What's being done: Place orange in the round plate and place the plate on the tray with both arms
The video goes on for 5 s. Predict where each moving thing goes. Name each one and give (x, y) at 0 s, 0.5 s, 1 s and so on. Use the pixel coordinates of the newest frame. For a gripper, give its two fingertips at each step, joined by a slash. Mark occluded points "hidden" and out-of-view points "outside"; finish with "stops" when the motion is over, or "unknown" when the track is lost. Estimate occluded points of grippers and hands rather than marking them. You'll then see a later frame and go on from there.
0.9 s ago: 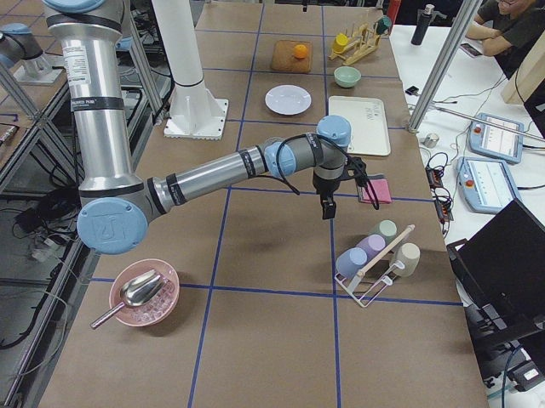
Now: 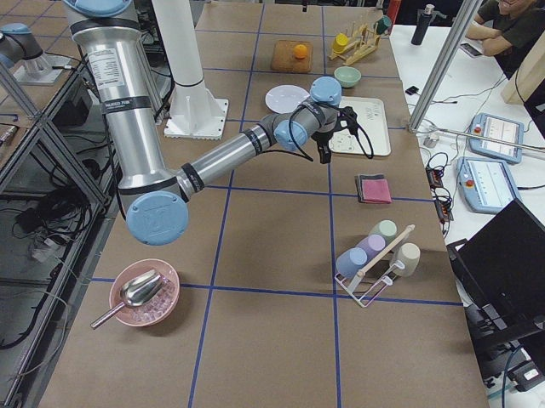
orange: (301, 52) (301, 52) (301, 52) (301, 52) (301, 52) (301, 52) (301, 53) (301, 55) (301, 61) (292, 78) (291, 83)
left gripper: (305, 12)/(305, 10) (304, 23)/(304, 20) (303, 34)/(303, 31) (303, 42)/(304, 38) (303, 48)/(304, 43) (303, 55)/(305, 49) (303, 56)/(305, 49) (305, 58)/(306, 51) (307, 65)/(306, 58) (298, 83)/(295, 75) (297, 87)/(294, 80)
right gripper: (323, 163)/(329, 162) (307, 143)/(312, 142) (290, 123)/(295, 121) (284, 116)/(288, 114) (283, 114)/(287, 113) (281, 113)/(285, 111) (280, 112)/(284, 110) (280, 111)/(284, 109) (282, 109)/(285, 106) stops

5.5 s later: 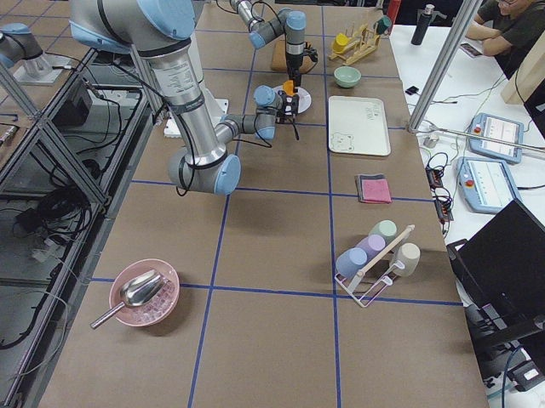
orange: (290, 88) (290, 90) (291, 91) (303, 89) (332, 79) (351, 87) (364, 105) (364, 111) (363, 116) stops
white round plate: (288, 99) (288, 98) (289, 97) (300, 92) (327, 81) (344, 88) (357, 105) (357, 112) (357, 118) stops
left gripper: (295, 91)/(292, 84) (300, 81)/(298, 75) (305, 71)/(304, 65) (308, 60)/(308, 54) (311, 45)/(311, 41) (312, 39)/(312, 36) (312, 37)/(312, 34) (313, 35)/(313, 32) (313, 33)/(313, 30) (310, 26)/(310, 24) (305, 15)/(305, 13)
right gripper: (278, 109)/(279, 105) (278, 107)/(279, 103) (278, 104)/(279, 101) (288, 98)/(289, 95) (314, 87)/(315, 84) (330, 92)/(331, 89) (342, 105)/(343, 102) (338, 118)/(340, 115) (332, 130)/(336, 129) (331, 155)/(336, 153) (333, 187)/(339, 185)

